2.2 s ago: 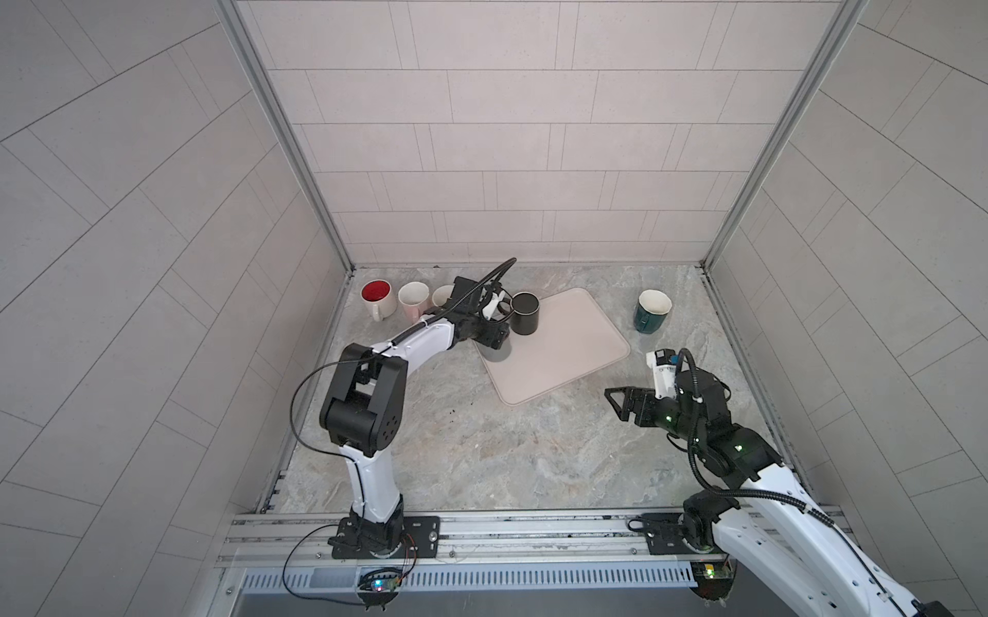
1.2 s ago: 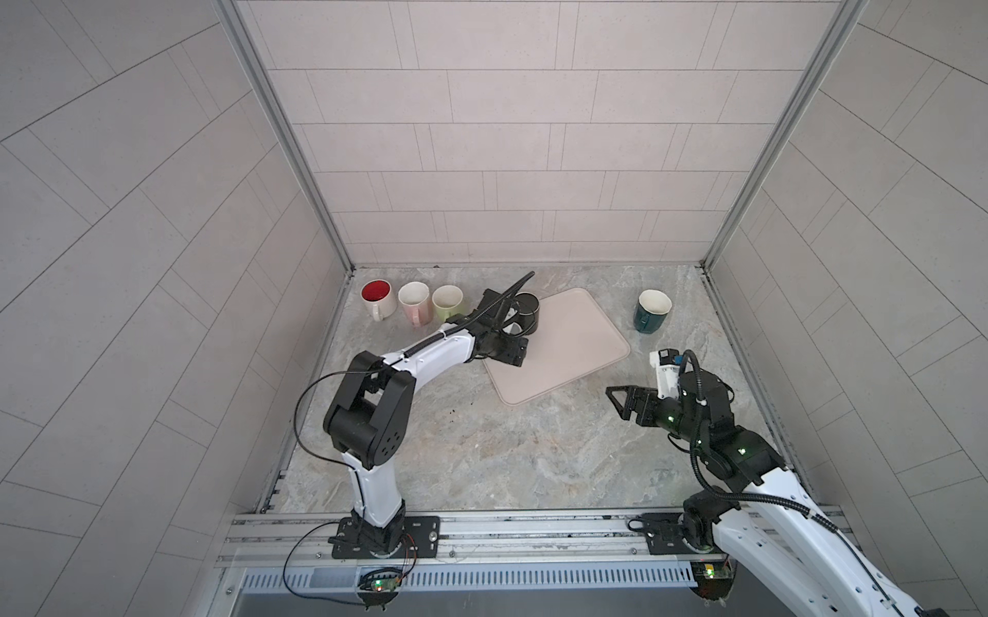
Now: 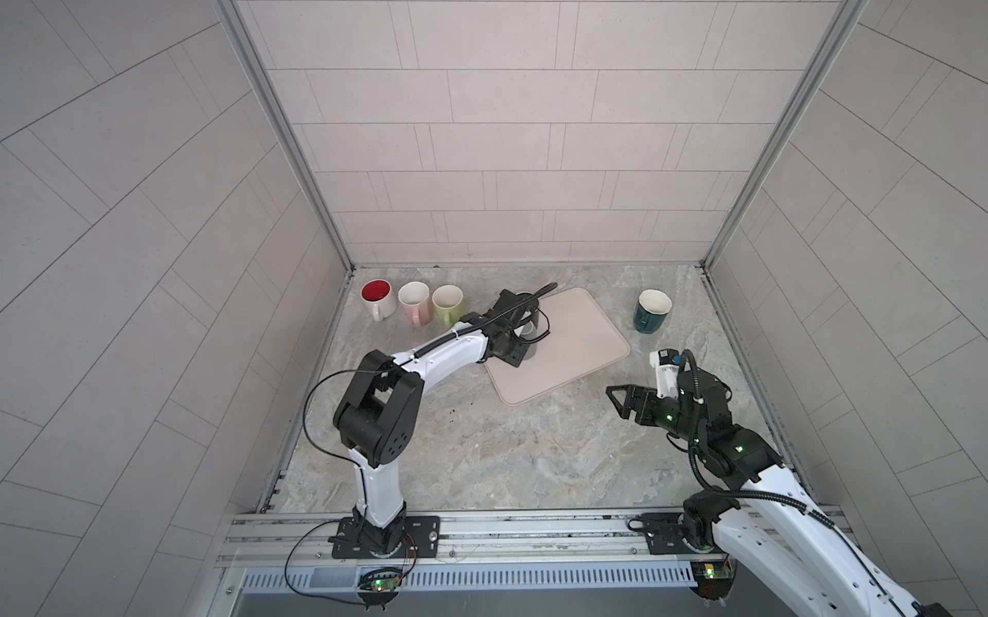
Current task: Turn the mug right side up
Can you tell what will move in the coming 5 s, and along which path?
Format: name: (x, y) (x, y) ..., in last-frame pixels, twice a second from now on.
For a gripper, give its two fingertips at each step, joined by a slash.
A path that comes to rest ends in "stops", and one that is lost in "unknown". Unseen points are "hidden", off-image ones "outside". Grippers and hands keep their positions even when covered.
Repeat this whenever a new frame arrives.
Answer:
gray mug: (523, 341) (526, 340) (528, 338) (531, 337) (533, 336) (534, 332) (544, 332) (563, 312) (580, 300) (591, 296) (594, 299)
left gripper: (522, 356)/(511, 350) (519, 354)/(509, 349) (515, 352)/(507, 348) (515, 351)/(508, 346) (517, 349)/(511, 346) (520, 347)/(514, 344) (531, 345)/(528, 340) (550, 324)/(547, 320) (566, 311)/(563, 308) (575, 307)/(572, 304) (578, 312)/(575, 309)
right gripper: (607, 389)/(617, 396) (607, 391)/(618, 398) (608, 393)/(619, 399) (608, 393)/(619, 400) (608, 393)/(619, 400) (608, 393)/(619, 400) (598, 388)/(609, 393) (592, 372)/(602, 376) (589, 355)/(598, 358) (589, 338)/(597, 340) (589, 325)/(599, 327)

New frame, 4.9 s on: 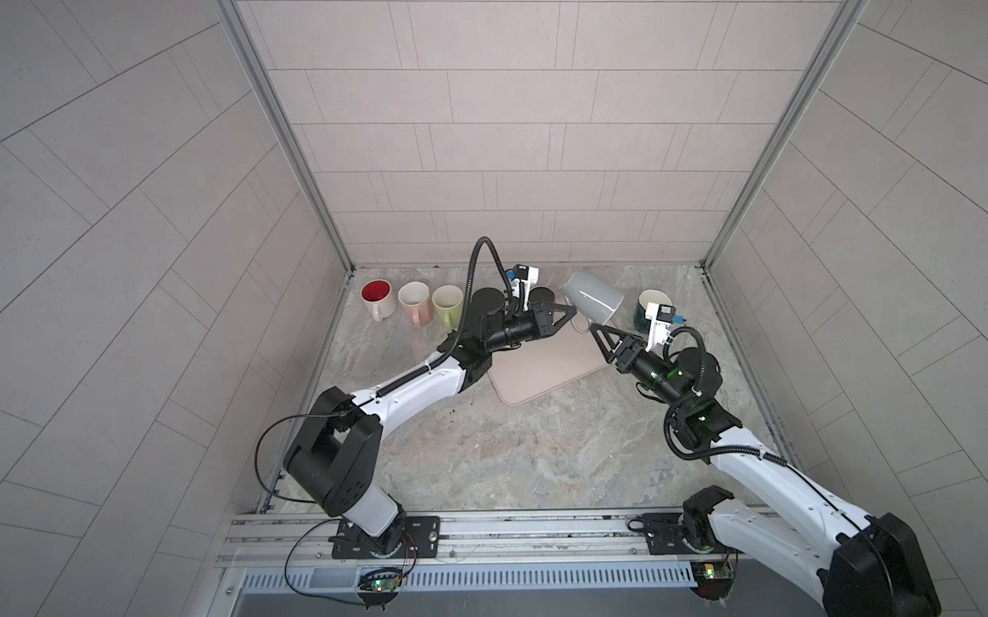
gray mug: (593, 299) (597, 299) (601, 299) (599, 298) (599, 296) (598, 296) (600, 300) (629, 301) (661, 304) (699, 308) (698, 301)
left gripper: (577, 312)/(574, 308) (580, 312)/(577, 309) (584, 313)/(580, 310) (585, 313)/(582, 310) (587, 311)/(584, 308) (588, 312)/(584, 308) (586, 322)/(578, 313) (574, 325)/(564, 320) (558, 333)/(546, 330) (527, 353)/(516, 348) (523, 352)/(513, 347)
right gripper: (590, 325)/(599, 327) (588, 323)/(597, 325) (587, 321)/(596, 324) (588, 321)/(596, 324) (588, 319)/(595, 321) (588, 318)/(591, 318) (590, 319)/(593, 317) (616, 317)/(619, 316) (645, 319)/(648, 317) (680, 328)/(683, 325) (677, 313)/(680, 310)

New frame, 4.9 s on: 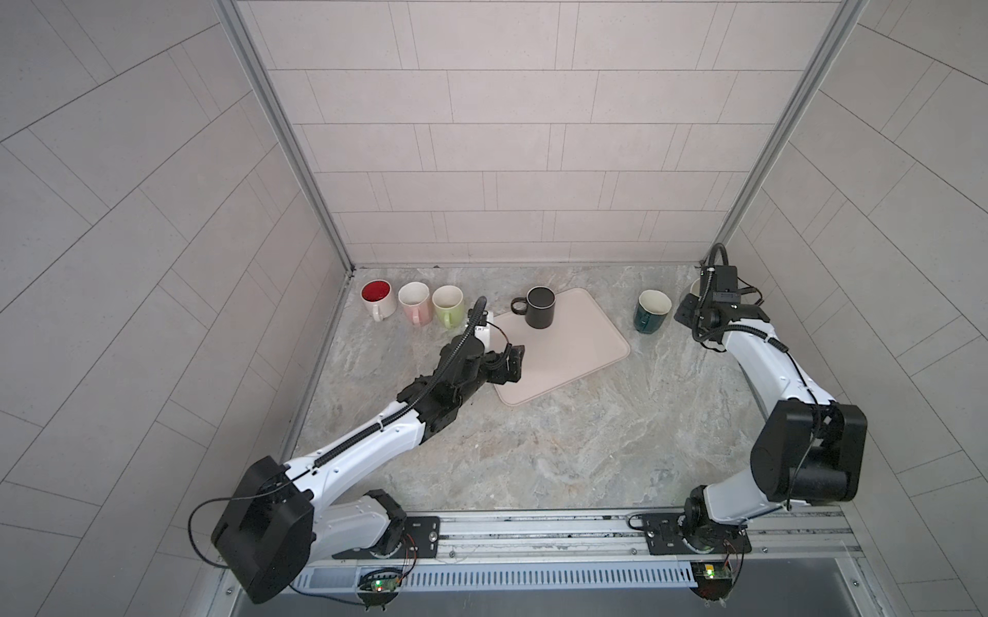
left gripper: (523, 352)/(513, 347) (523, 351)/(512, 347) (522, 351)/(511, 346) (523, 351)/(512, 347) (528, 350)/(517, 346) (539, 332)/(526, 327) (528, 321)/(516, 315) (528, 326)/(517, 317) (535, 335)/(523, 325) (551, 350)/(539, 341) (560, 345)/(548, 337)
right gripper: (678, 315)/(681, 312) (674, 314)/(678, 311) (671, 317)/(675, 315) (668, 319)/(675, 318) (668, 314)/(681, 318) (649, 323)/(663, 328) (651, 350)/(664, 356) (659, 369)/(671, 377) (658, 373)/(670, 381) (659, 376)/(672, 384) (660, 383)/(672, 391)

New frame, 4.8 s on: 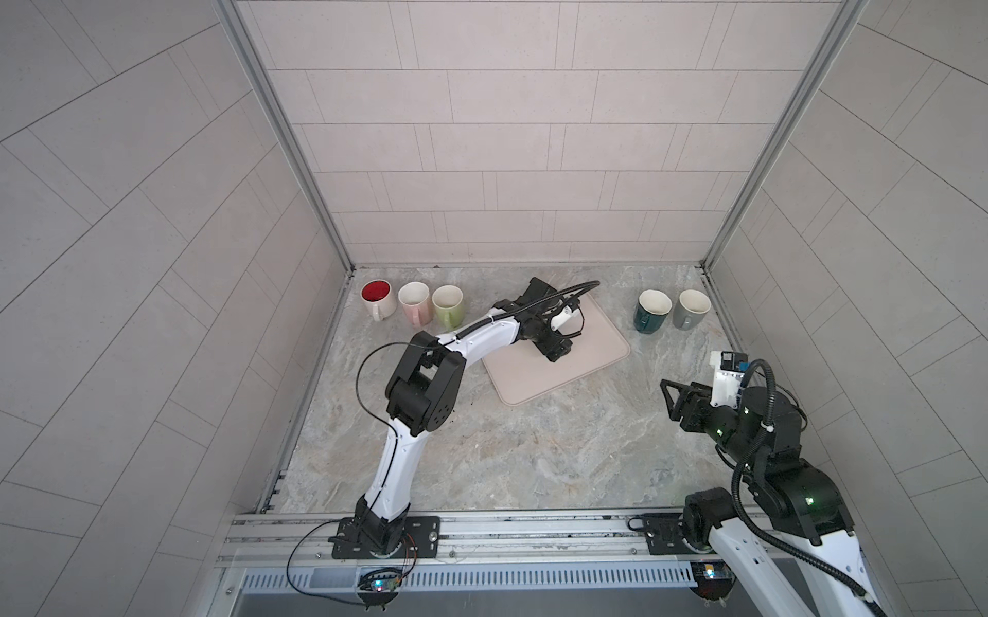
left gripper: (563, 355)/(551, 347) (556, 330)/(543, 322) (536, 285)/(523, 282) (531, 286)/(519, 283) (530, 297)/(518, 293) (528, 319)/(516, 315) (531, 310)/(517, 305) (535, 320)/(522, 315) (539, 329)/(526, 325) stops
right gripper: (661, 381)/(673, 389) (659, 386)/(672, 393) (656, 392)/(668, 398) (658, 395)/(670, 401) (659, 396)/(670, 403) (656, 396)/(667, 403) (644, 393)/(655, 400) stops

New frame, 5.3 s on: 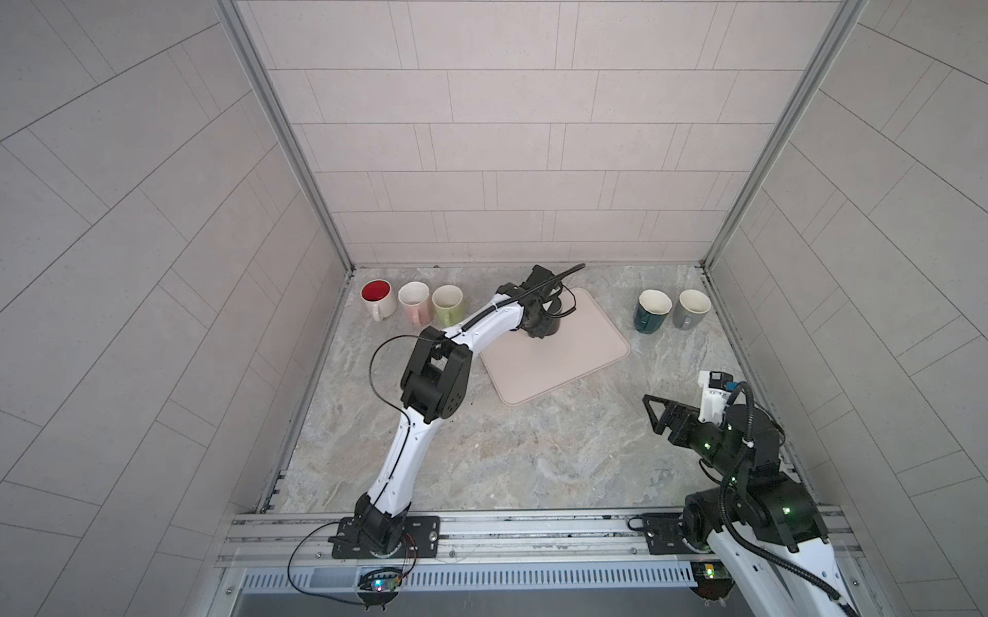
black mug: (546, 316) (548, 315) (555, 310) (548, 302) (549, 297) (550, 292) (552, 289) (559, 295) stops
left gripper: (537, 332)/(531, 330) (539, 331)/(534, 329) (549, 329)/(544, 325) (548, 322)/(543, 318) (549, 319)/(544, 314) (549, 315)/(546, 311) stops
right gripper: (644, 396)/(655, 403) (635, 394)/(646, 400) (618, 379)/(629, 383) (604, 356)/(613, 359) (585, 344)/(595, 346) (567, 332)/(576, 333) (553, 322)/(562, 322) (553, 319)/(560, 319) stops

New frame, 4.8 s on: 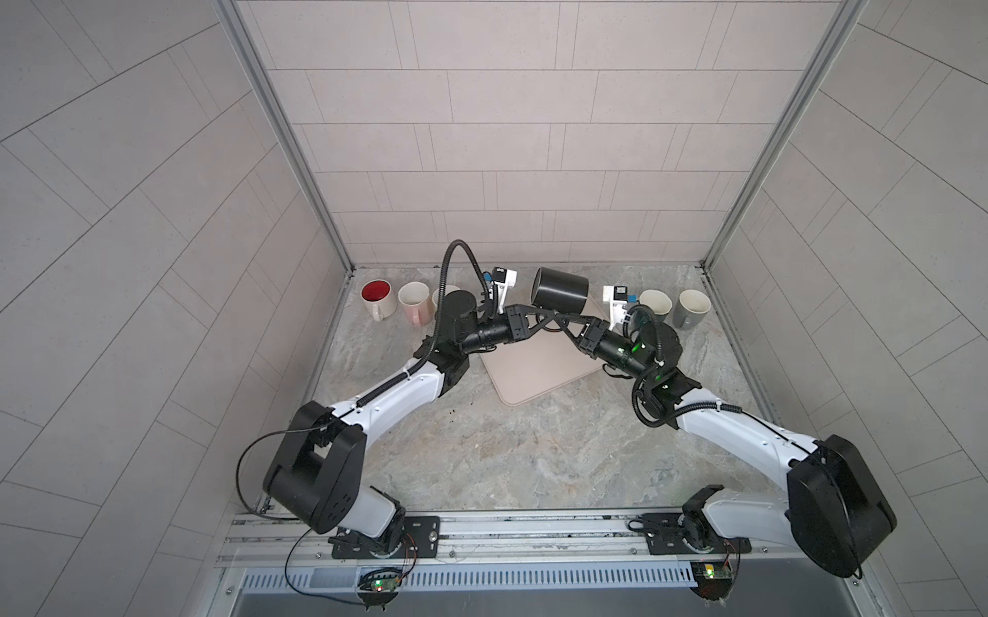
black mug: (560, 293) (560, 291) (557, 293) (557, 296) (560, 298) (575, 293) (589, 287) (606, 276) (644, 284) (674, 310) (679, 328)
left gripper: (556, 316)/(553, 313) (556, 314)/(553, 311) (560, 315)/(554, 308) (564, 315)/(556, 308) (565, 315)/(556, 308) (562, 317)/(553, 312) (559, 321)/(550, 317) (552, 325)/(542, 321) (539, 335)/(528, 331) (527, 346)/(515, 342) (520, 351)/(507, 346)
right gripper: (553, 316)/(557, 316) (553, 314)/(557, 314) (553, 318)/(557, 316) (555, 320)/(558, 318) (558, 321)/(561, 319) (574, 315)/(577, 313) (587, 308)/(590, 305) (602, 298)/(606, 295) (635, 308)/(639, 305) (661, 333)/(664, 329) (665, 350)/(668, 347)

